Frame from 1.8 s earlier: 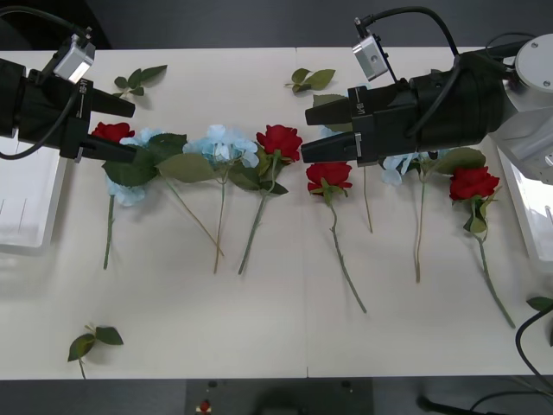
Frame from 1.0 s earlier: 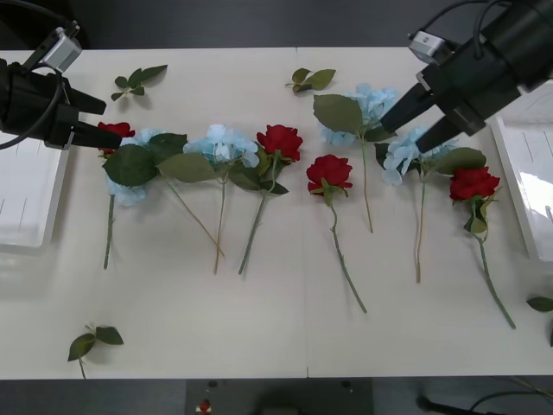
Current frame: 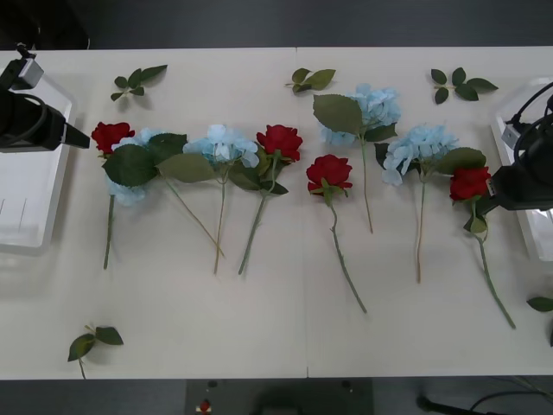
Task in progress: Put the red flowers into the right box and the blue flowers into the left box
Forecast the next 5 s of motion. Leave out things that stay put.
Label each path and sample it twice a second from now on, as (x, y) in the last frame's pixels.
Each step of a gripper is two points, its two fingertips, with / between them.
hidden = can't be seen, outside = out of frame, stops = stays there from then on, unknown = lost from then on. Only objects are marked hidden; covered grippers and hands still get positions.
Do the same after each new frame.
red rose: (111, 177) (111, 177) (111, 177) (111, 177) (113, 178) (113, 178) (113, 178) (113, 178) (111, 173) (97, 150) (66, 99)
blue hydrangea: (154, 176) (154, 176) (154, 176) (157, 176) (158, 176) (161, 176) (165, 175) stops
robot's left gripper: (85, 143)/(40, 145) (95, 158)/(47, 159) (98, 166)/(47, 161) (121, 171)/(74, 168) (122, 180)/(77, 178) (123, 180)/(78, 179) (137, 184)/(93, 183) (136, 187)/(92, 186) (122, 185)/(110, 185) (107, 162)/(106, 162) (72, 109)/(72, 109)
robot's right gripper: (483, 210)/(537, 207) (468, 227)/(519, 222) (469, 227)/(519, 225) (464, 224)/(512, 223) (449, 227)/(478, 225) (462, 219)/(463, 219) (503, 173)/(503, 173) outside outside outside outside

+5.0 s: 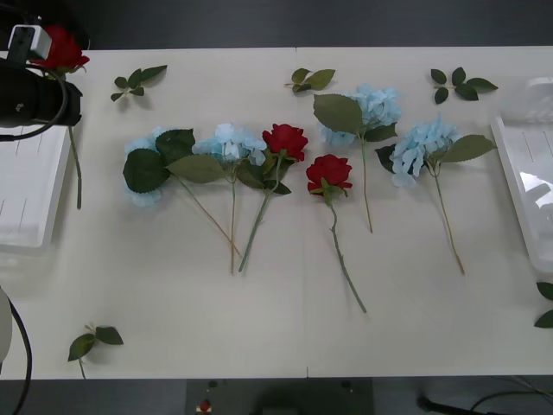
red rose: (66, 99) (148, 89) (224, 84) (279, 88) (285, 94) (292, 100) (295, 101) (295, 100) (296, 99) (321, 93) (412, 80)
robot's left gripper: (72, 109)/(72, 109) (157, 93)/(157, 93) (237, 86)/(237, 86) (294, 81)/(294, 81) (303, 94)/(302, 94) (302, 94)/(302, 94) (302, 94)/(302, 94) (302, 94)/(302, 94) (306, 98)/(299, 91) (307, 100)/(298, 89) (277, 99)/(264, 87)
robot's right gripper: outside (487, 119)/(532, 128) (504, 95)/(530, 116) (430, 144)/(447, 152) (345, 171)/(362, 169) (273, 164)/(295, 161) (238, 156)/(255, 154) (247, 155)/(248, 155) (247, 155)/(248, 155) (259, 157)/(260, 157) (364, 145)/(364, 145)

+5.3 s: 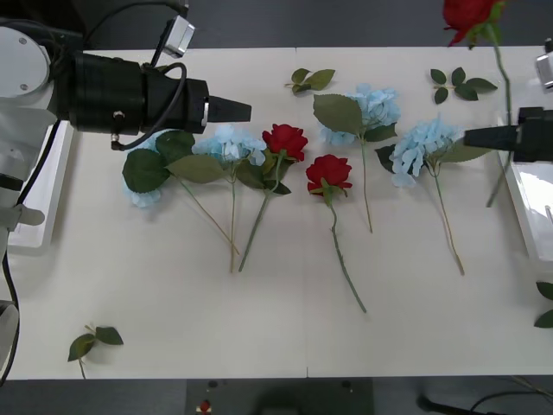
red rose: (494, 78) hidden hidden (544, 136) (544, 136) (544, 136) hidden hidden hidden hidden hidden
blue hydrangea: (167, 175) (167, 175) (167, 175) (167, 175) (167, 175) (167, 175) (167, 175) (165, 178) (161, 175) (138, 154) (89, 136)
blue hydrangea: (433, 171) (433, 171) (433, 171) (433, 171) (433, 171) (433, 171) (433, 171) (433, 171) (433, 171) (435, 158) (439, 126)
robot's left gripper: (247, 111)/(224, 108) (221, 134)/(184, 141) (200, 160)/(158, 181) (205, 179)/(161, 201) (210, 191)/(168, 211) (210, 199)/(169, 217) (209, 201)/(168, 220) (196, 208)/(179, 216) (190, 212)/(190, 212) (167, 174)/(166, 175) (42, 137)/(42, 137)
robot's right gripper: (463, 137)/(464, 137) outside outside outside outside (504, 165)/(547, 167) (440, 192)/(482, 188) (407, 180)/(447, 178) (410, 182)/(448, 179) (409, 184)/(429, 182) (420, 175)/(421, 175)

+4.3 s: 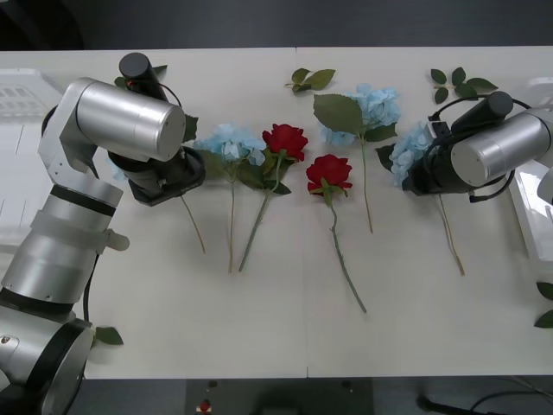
blue hydrangea: (158, 161) (109, 143) (60, 126) (10, 108) (11, 148) (13, 162) stops
blue hydrangea: (433, 171) (437, 139) (442, 107) (446, 74) (367, 65) (279, 58) (225, 54) (215, 54) stops
robot's left gripper: (180, 190)/(180, 190) (103, 151)/(103, 151) outside outside outside (14, 170)/outside (86, 141)/(50, 147) (124, 118)/(113, 123) (199, 106)/(196, 111) (204, 135)/(208, 135) (206, 134)/(206, 134)
robot's right gripper: (407, 186)/(441, 183) (421, 179)/(421, 179) (450, 151)/(450, 151) (425, 92)/(425, 92) (360, 63)/(360, 63) (265, 55)/(265, 55) (195, 48)/(195, 48) (192, 54)/(192, 54) (192, 53)/(192, 53) (194, 49)/(194, 49) (194, 48)/(194, 49)

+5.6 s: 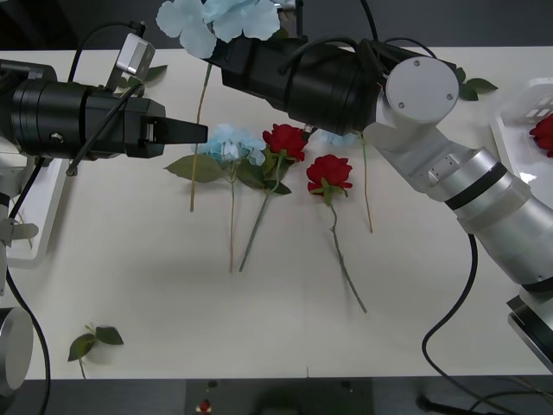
blue hydrangea: (219, 51) (216, 53) (151, 64) (45, 45) (27, 88) (9, 131) (19, 137) (26, 151) stops
blue hydrangea: (360, 134) (360, 134) (360, 134) (360, 134) (360, 134) (360, 134) (360, 134) (360, 134) (360, 134) (362, 131) (374, 114)
robot's left gripper: (206, 134)/(206, 134) (201, 136)/(201, 136) (121, 136)/(121, 136) outside outside outside outside (39, 164)/outside (137, 171)/(89, 173) (225, 189)/(179, 184) (252, 188)/(207, 185)
robot's right gripper: (190, 40)/(202, 47) (182, 35)/(209, 50) (188, 34)/(219, 54) (304, 77)/(326, 88) (430, 158)/(460, 153) (400, 155)/(437, 148) (365, 160)/(403, 152) (356, 159)/(391, 156) (359, 158)/(387, 155) (362, 159)/(363, 159) (364, 143)/(365, 143)

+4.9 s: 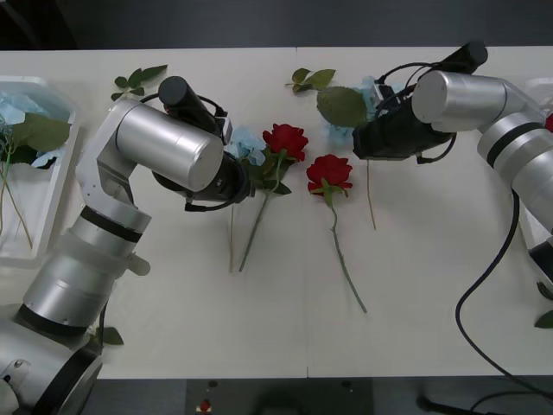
blue hydrangea: (14, 164) (14, 164) (14, 164) (14, 164) (14, 164) (14, 164) (14, 164) (14, 164) (14, 164) (14, 166) (13, 178)
blue hydrangea: (226, 174) (226, 174) (226, 174) (226, 174) (225, 174) (224, 163) (137, 136) (50, 109) (11, 114) (12, 127) (22, 150)
blue hydrangea: (26, 151) (26, 151) (26, 151) (26, 151) (26, 151) (26, 151) (26, 151) (26, 151) (26, 151) (27, 153) (32, 165)
blue hydrangea: (364, 129) (417, 54) (386, 43) (350, 45) (330, 47) (318, 47) (303, 51) (287, 56) (282, 58) (271, 59) (258, 63)
white plastic basket: (32, 169) (32, 169) (32, 169) (32, 169) (32, 169) (32, 169) (32, 169) (32, 169) (32, 169) (33, 171) (32, 182)
robot's left gripper: (250, 191)/(205, 188) (249, 196)/(206, 192) (247, 206)/(204, 200) (246, 213)/(208, 204) (231, 209)/(219, 206) (226, 199)/(226, 199) (161, 155)/(161, 155) (41, 140)/(41, 140) outside outside outside
robot's right gripper: (360, 153)/(361, 153) (408, 83)/(408, 83) (374, 59)/(374, 59) (333, 65)/(333, 65) (312, 64)/(312, 64) (302, 66)/(302, 66) (285, 67)/(285, 67) (271, 81)/(272, 81) (272, 90)/(273, 90) (257, 82)/(257, 82) (243, 94)/(243, 94)

